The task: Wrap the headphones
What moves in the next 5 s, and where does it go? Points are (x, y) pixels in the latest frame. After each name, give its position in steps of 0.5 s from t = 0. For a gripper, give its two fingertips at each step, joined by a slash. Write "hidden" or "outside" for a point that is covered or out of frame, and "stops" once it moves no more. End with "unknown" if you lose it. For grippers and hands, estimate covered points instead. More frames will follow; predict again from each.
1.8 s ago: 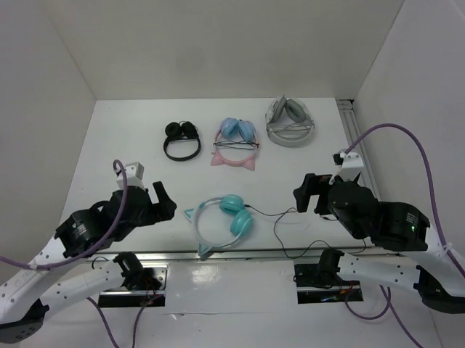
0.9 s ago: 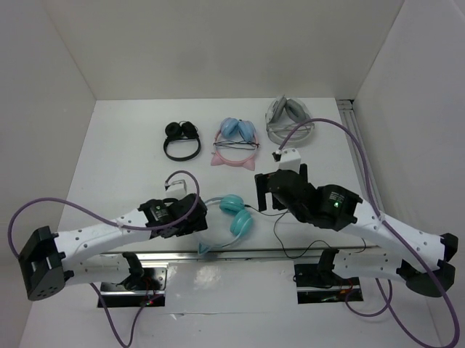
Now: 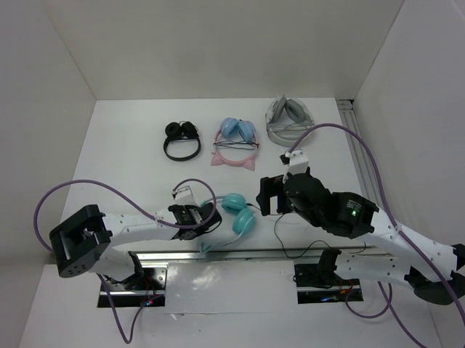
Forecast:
teal cat-ear headphones: (222, 222) (214, 214) (189, 201) (163, 188) (143, 172) (135, 155) (130, 140) (125, 131) (140, 137) (172, 160) (206, 190)
robot's left gripper: (197, 229)/(197, 229) (181, 220)/(182, 220) (123, 184)/(124, 183) (108, 196)/(109, 196) (111, 178)/(112, 178) (100, 171)/(101, 171) (96, 151)/(96, 151) (94, 146)/(94, 145) (100, 148)/(100, 148) (145, 157)/(145, 157) (181, 173)/(181, 173)
robot's right gripper: (258, 197)/(284, 190) (253, 201)/(277, 191) (229, 184)/(253, 169) (217, 184)/(233, 167) (208, 190)/(221, 172) (218, 196)/(229, 183) (220, 205)/(228, 195) (228, 200)/(228, 200) (226, 202)/(226, 202) (249, 202)/(249, 202) (266, 182)/(266, 182)

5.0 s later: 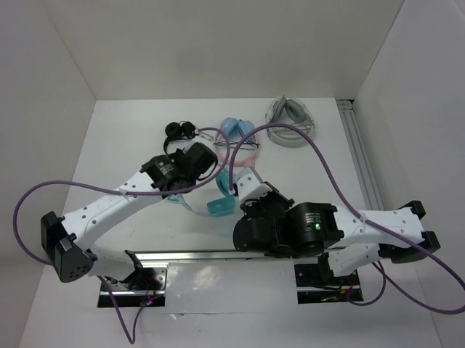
teal cat-ear headphones: (206, 189) (232, 247) (235, 261) (232, 262) (221, 247) (206, 228) (191, 208) (179, 190) (177, 177) (167, 159) (174, 157)
robot's left gripper: (181, 173)/(181, 173) (215, 219)/(215, 219) (227, 229)/(227, 230) (222, 224)/(222, 225) (203, 204)/(203, 205) (165, 185)/(165, 186) (152, 182)/(153, 182) (148, 173)/(149, 173) (143, 168)/(144, 168) (133, 160)/(133, 160) (128, 158)/(128, 158)
robot's right gripper: (267, 182)/(267, 182) (293, 155)/(293, 155) (276, 163)/(276, 163) (281, 159)/(281, 159) (283, 159)/(283, 159) (267, 163)/(267, 163) (260, 164)/(260, 164) (221, 196)/(221, 196) (194, 227)/(194, 227) (190, 250)/(190, 250) (189, 277)/(188, 272)

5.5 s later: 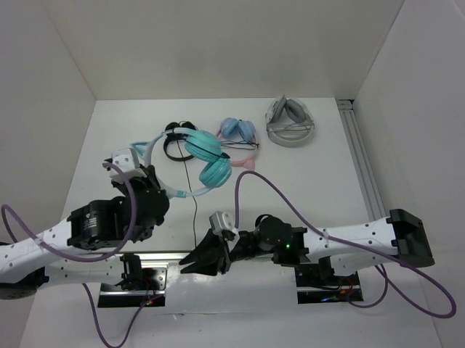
teal cat-ear headphones: (187, 162) (200, 174) (200, 192) (216, 220) (214, 214) (213, 209) (223, 215) (228, 226) (221, 222) (213, 218) (221, 202)
robot's left gripper: (149, 165)/(150, 165) (160, 180)/(161, 180) (165, 192)/(166, 192) (191, 207)/(191, 207) (190, 208)/(191, 209) (180, 199)/(181, 199) (193, 202)/(194, 202) (206, 211)/(207, 212) (195, 205)/(195, 206) (183, 197)/(184, 198) (195, 189)/(195, 189)
robot's right gripper: (180, 271)/(178, 264) (183, 245)/(183, 238) (204, 220)/(204, 220) (221, 199)/(221, 199) (236, 180)/(236, 180) (249, 159)/(249, 159) (254, 155)/(254, 155) (251, 159)/(253, 157) (244, 163)/(245, 162) (235, 158)/(236, 157) (215, 176)/(216, 175)

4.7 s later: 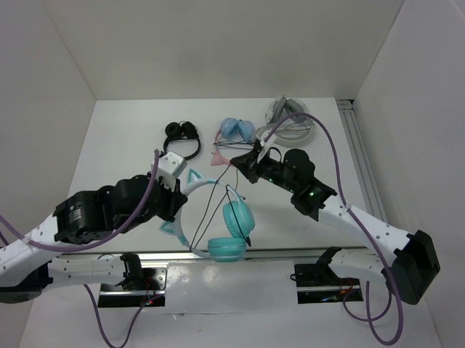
teal cat-ear headphones: (213, 218) (224, 194) (227, 180) (222, 170) (219, 166) (207, 161) (199, 154) (203, 176) (220, 208) (221, 237) (220, 249)
robot's left gripper: (186, 196)/(186, 197) (193, 177)/(194, 178) (189, 166)/(190, 166) (184, 159)/(185, 159) (180, 157)/(181, 157) (166, 160)/(167, 160) (159, 156)/(159, 155) (168, 172)/(168, 172) (192, 193)/(192, 193) (204, 211)/(205, 212) (208, 218)/(208, 219)
robot's right gripper: (230, 161)/(231, 160) (214, 176)/(214, 174) (212, 182)/(213, 181) (214, 188)/(215, 187) (216, 191)/(216, 191) (214, 216)/(214, 216) (207, 254)/(207, 254) (209, 256)/(209, 256) (219, 238)/(219, 238) (241, 230)/(241, 230) (249, 222)/(249, 222)

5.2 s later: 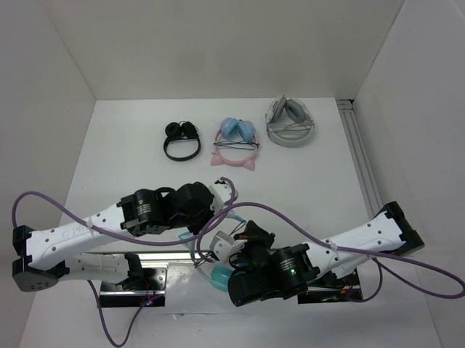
teal cat-ear headphones: (219, 254) (214, 259) (210, 259) (210, 255) (218, 250) (243, 234) (268, 203) (278, 190) (283, 193) stops
robot's left gripper: (210, 220)/(210, 221) (205, 222)/(205, 222) (201, 224)/(201, 224) (199, 218)/(200, 219) (201, 213)/(201, 213) (230, 204)/(230, 205) (272, 169)/(272, 169) (276, 167)/(276, 168) (284, 171)/(284, 173) (284, 154)/(290, 174) (256, 126)/(278, 141)
robot's right gripper: (249, 221)/(249, 221) (255, 220)/(256, 217) (258, 217)/(261, 211) (254, 218)/(274, 197) (258, 208)/(284, 189) (290, 171)/(325, 162) (302, 162)/(336, 154) (292, 173)/(325, 163) (291, 177)/(324, 167) (294, 177)/(326, 167) (296, 173)/(327, 167)

